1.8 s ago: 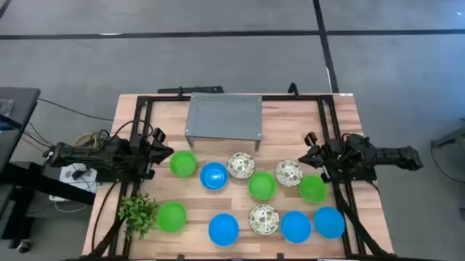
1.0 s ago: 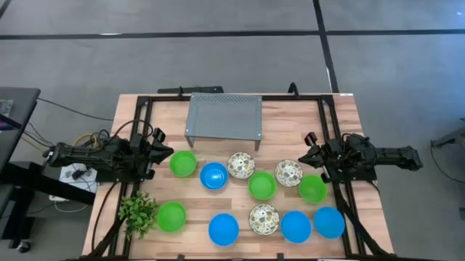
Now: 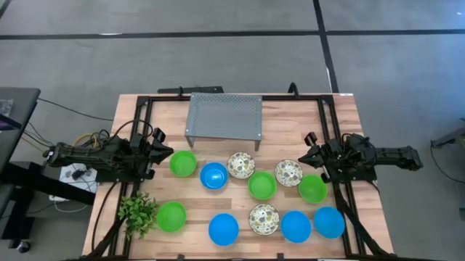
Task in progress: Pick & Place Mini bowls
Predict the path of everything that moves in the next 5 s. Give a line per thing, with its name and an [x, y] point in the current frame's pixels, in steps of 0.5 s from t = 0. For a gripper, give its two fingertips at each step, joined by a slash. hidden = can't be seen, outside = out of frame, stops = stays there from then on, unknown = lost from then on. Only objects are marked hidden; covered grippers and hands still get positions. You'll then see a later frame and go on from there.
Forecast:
robot's left gripper: [174, 150]/[174, 152] [174, 150]/[174, 152] [174, 150]/[174, 152] [174, 150]/[174, 152] [174, 150]/[173, 151] [173, 150]/[173, 151] [179, 152]/[178, 154] [183, 143]/[182, 150] [187, 148]/[187, 155] [183, 171]/[182, 177] [183, 176]/[183, 182]
robot's right gripper: [298, 161]/[298, 161] [298, 161]/[298, 161] [298, 161]/[298, 161] [298, 161]/[298, 161] [298, 161]/[298, 161] [298, 161]/[298, 161] [296, 149]/[296, 149] [294, 147]/[293, 141] [277, 149]/[276, 142] [268, 144]/[269, 138] [268, 143]/[269, 137]

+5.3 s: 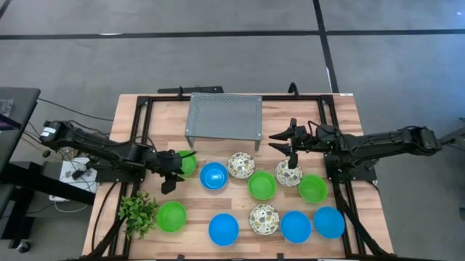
green mini bowl: [183, 164] [182, 163] [180, 162] [185, 163] [196, 160] [198, 137] [196, 115] [196, 113] stops
robot's left gripper: [183, 174]/[183, 180] [181, 174]/[181, 179] [182, 175]/[182, 175] [188, 175]/[188, 175] [196, 172]/[196, 172] [202, 147]/[202, 147] [200, 128]/[200, 129] [200, 125]/[200, 125] [201, 124]/[201, 124] stops

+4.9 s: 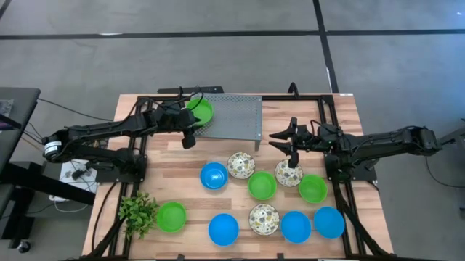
robot's left gripper: [201, 122]/[202, 127] [200, 119]/[202, 128] [189, 116]/[192, 128] [191, 136]/[190, 149] [190, 144]/[188, 157] [192, 158]/[189, 170] [192, 162]/[188, 174] stops
robot's right gripper: [268, 142]/[269, 136] [268, 142]/[269, 136] [266, 145]/[266, 139] [261, 148]/[261, 143] [261, 151]/[261, 145] [250, 153]/[250, 147] [236, 162]/[236, 156] [233, 171]/[232, 165] [237, 184]/[237, 178] [239, 182]/[239, 176] [240, 180]/[240, 173]

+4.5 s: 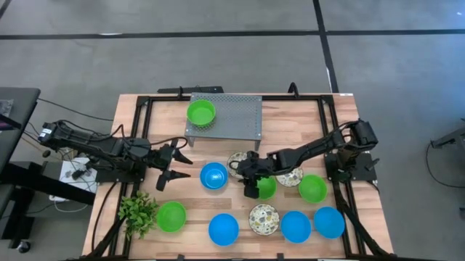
green mini bowl: [201, 113] [201, 113] [201, 113] [201, 113] [201, 113] [201, 113] [201, 113] [201, 113] [201, 113] [201, 113] [192, 112]
white patterned mini bowl: [240, 165] [239, 167] [237, 169] [236, 167] [232, 148] [229, 129] [229, 119] [230, 113] [231, 111] [229, 112] [226, 113]
robot's right gripper: [239, 182]/[239, 176] [240, 180]/[240, 173] [238, 177]/[238, 176] [236, 181]/[236, 181] [227, 179]/[227, 179] [226, 146]/[226, 146] [228, 130]/[228, 130] [228, 126]/[228, 126] [231, 123]/[231, 123] [226, 125]/[226, 125] [224, 126]/[224, 125]

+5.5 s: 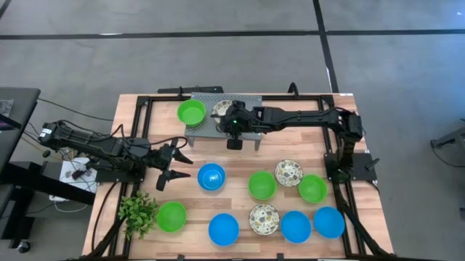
robot's left gripper: [193, 164]/[190, 175] [194, 151]/[194, 162] [169, 115]/[171, 117] [168, 110]/[168, 110] [174, 111]/[174, 111] [178, 114]/[178, 114] [181, 114]/[181, 114] [182, 114]/[182, 114] [182, 114]/[182, 114] [174, 111]/[174, 111] [180, 136]/[180, 137]
robot's right gripper: [224, 127]/[225, 125] [224, 128]/[225, 123] [217, 128]/[219, 117] [213, 141]/[214, 131] [213, 143]/[215, 133] [213, 143]/[215, 133] [213, 143]/[214, 133] [213, 143]/[214, 133] [213, 167]/[212, 157] [219, 189]/[217, 182] [218, 192]/[217, 184]

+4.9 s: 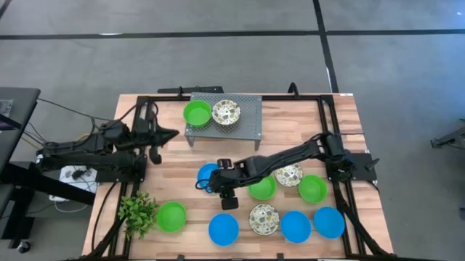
blue mini bowl: [211, 177] [211, 177] [211, 177] [215, 171] [218, 171] [221, 167] [230, 153] [242, 135] [251, 120] [256, 112] [257, 110]
robot's left gripper: [180, 133]/[180, 133] [186, 143]/[186, 147] [187, 147]/[186, 151] stops
robot's right gripper: [218, 192]/[217, 184] [218, 191]/[217, 181] [218, 190]/[217, 182] [218, 185]/[218, 183] [219, 185]/[219, 185] [222, 187]/[222, 187] [231, 170]/[231, 170] [242, 151]/[242, 151] [249, 135]/[249, 135] [252, 124]/[252, 124] [250, 122]/[250, 122]

